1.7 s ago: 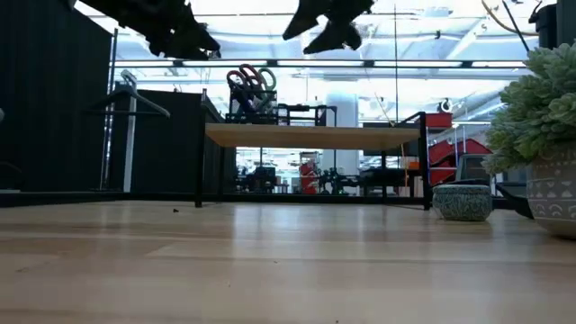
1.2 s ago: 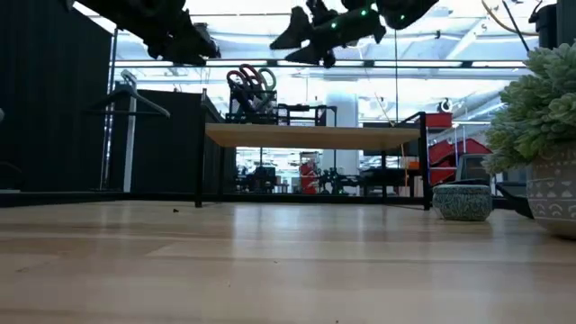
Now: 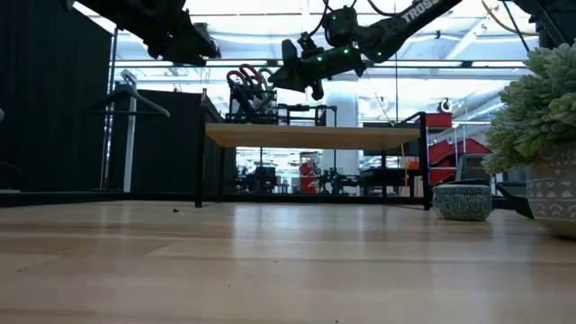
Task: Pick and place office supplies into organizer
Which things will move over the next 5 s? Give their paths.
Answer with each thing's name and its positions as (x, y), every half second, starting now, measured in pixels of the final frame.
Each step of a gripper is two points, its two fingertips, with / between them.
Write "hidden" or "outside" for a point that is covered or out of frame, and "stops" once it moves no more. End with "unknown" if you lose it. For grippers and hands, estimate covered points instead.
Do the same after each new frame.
green-handled scissors: (260, 91) (261, 80) (259, 66) (276, 42) (294, 18) (308, 26) (328, 124) (352, 175) (362, 203) (362, 217) (362, 220)
left gripper: (219, 54)/(206, 64) (219, 54)/(206, 64) (219, 54)/(206, 64) (219, 54)/(206, 64) (219, 54)/(206, 64) (219, 54)/(206, 64) (219, 54)/(206, 64) (219, 54)/(206, 64) (219, 52)/(207, 62) (219, 48)/(208, 59) (226, 35)/(209, 48)
right gripper: (267, 80)/(273, 86) (267, 70)/(271, 74) (265, 56)/(269, 59) (272, 33)/(277, 34) (279, 9)/(284, 10) (287, 15)/(293, 15) (290, 105)/(296, 105) (306, 156)/(314, 156) (310, 163)/(319, 167) (305, 142)/(316, 151) (303, 135)/(316, 140)

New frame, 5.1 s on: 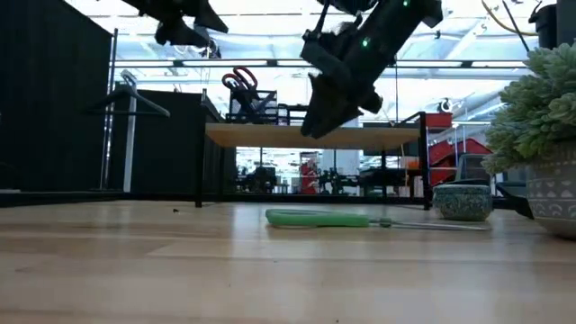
red and black scissors: (248, 90) (248, 90) (248, 89) (249, 89) (249, 88) (242, 62) (239, 24) (230, 21) (222, 22) stops
left gripper: (228, 31)/(209, 46) (237, 68)/(220, 76) (236, 71)/(223, 78) (235, 74)/(227, 79) (235, 77)/(230, 80) (226, 49)/(221, 52) (216, 10)/(212, 14) (208, 1)/(204, 4) (204, 3)/(201, 5) stops
right gripper: (302, 134)/(316, 139) (268, 153)/(284, 157) (267, 153)/(282, 157) (266, 153)/(281, 157) (265, 153)/(279, 157) (264, 153)/(279, 157) (263, 153)/(279, 157) (220, 82)/(234, 92) (207, 5)/(226, 21) (211, 13)/(226, 26) (215, 21)/(226, 30)

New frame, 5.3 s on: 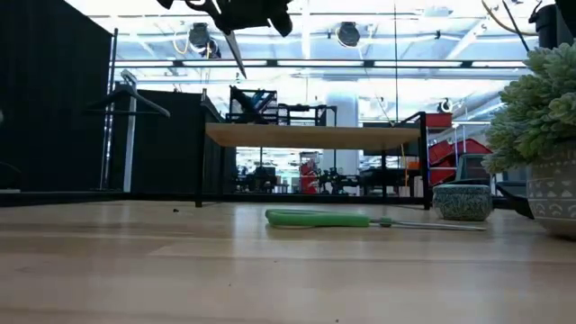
green-handled scissors: (362, 220) (362, 220) (361, 220) (359, 220) (353, 220) (348, 220) stops
red and black scissors: (221, 24) (270, 51) (302, 97) (330, 147) (353, 188) (358, 201) (364, 211) (373, 214) stops
left gripper: (203, 0)/(200, 0) (203, 9)/(196, 11) (204, 12)/(197, 14) (206, 14)/(198, 16) (208, 15)/(200, 18) (208, 15)/(200, 18) (208, 16)/(200, 19) (211, 21)/(204, 24) (208, 26)/(203, 32) (206, 30)/(202, 37) (203, 33)/(199, 41)
right gripper: (217, 26)/(226, 33) (273, 61)/(280, 60) (307, 111)/(313, 108) (336, 165)/(342, 162) (359, 209)/(364, 205) (362, 212)/(359, 205) (356, 203)/(349, 194) (316, 145)/(319, 137) (273, 66)/(278, 72) (267, 69)/(273, 77) (260, 83)/(269, 92)

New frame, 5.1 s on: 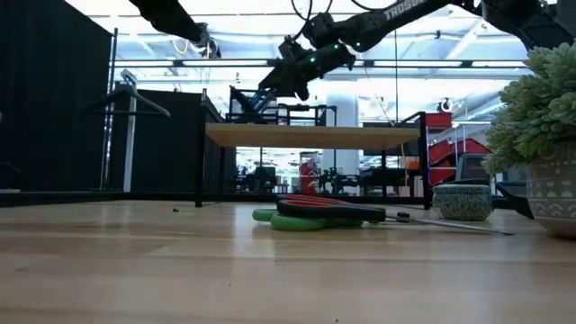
blue pen: (252, 105) (252, 105) (251, 105) (250, 98) (261, 59) (285, 14) (328, 49) (368, 132) (369, 177) (356, 204) (354, 210)
right gripper: (258, 86)/(267, 95) (253, 87)/(261, 95) (254, 90)/(259, 93) (255, 82)/(259, 84) (270, 37)/(274, 40) (295, 5)/(300, 6) (326, 24)/(332, 25) (344, 108)/(351, 106) (329, 160)/(335, 157) (301, 152)/(306, 145) (281, 91)/(288, 92)

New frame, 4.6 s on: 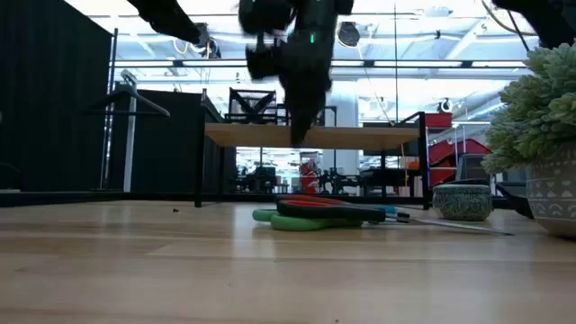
left gripper: (201, 36)/(198, 44) (201, 36)/(198, 44) (207, 44)/(202, 51) (217, 68)/(211, 74) (227, 76)/(221, 81) (237, 76)/(230, 82) (239, 83)/(231, 90) (238, 83)/(232, 90) (236, 86)/(234, 90) (239, 88)/(236, 91) (240, 89)/(238, 92)
right gripper: (295, 148)/(300, 140) (278, 77)/(286, 79) (263, 52)/(271, 60) (256, 64)/(265, 71) (263, 80)/(271, 86) (266, 88)/(273, 94) (265, 89)/(273, 94) (265, 89)/(273, 94) (264, 89)/(272, 93) (263, 88)/(271, 93) (261, 86)/(269, 92)

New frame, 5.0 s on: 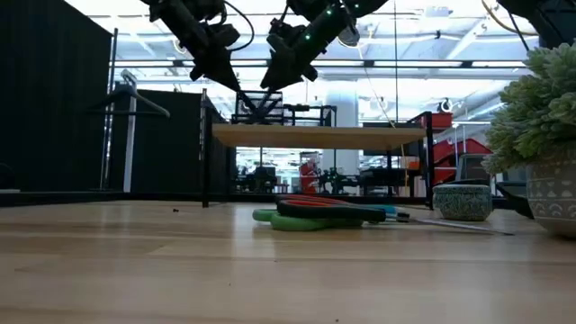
black pen: (253, 106) (252, 97) (246, 76) (249, 51) (249, 43) (265, 42) (301, 55) (326, 156) (367, 203) (369, 207) (372, 210)
left gripper: (240, 89)/(238, 92) (237, 74)/(234, 76) (227, 51)/(224, 54) (227, 28)/(223, 31) (225, 20)/(222, 22) (224, 16)/(220, 24) (220, 18)/(217, 31) (219, 18)/(216, 31) (220, 17)/(217, 31) (220, 19)/(216, 33) (219, 22)/(214, 35)
right gripper: (261, 86)/(269, 92) (259, 85)/(269, 91) (254, 55)/(264, 59) (241, 46)/(251, 50) (238, 45)/(246, 49) (256, 48)/(261, 49) (294, 64)/(299, 59) (323, 170)/(328, 163) (356, 209)/(362, 203) (330, 160)/(336, 157) (304, 110)/(311, 111)

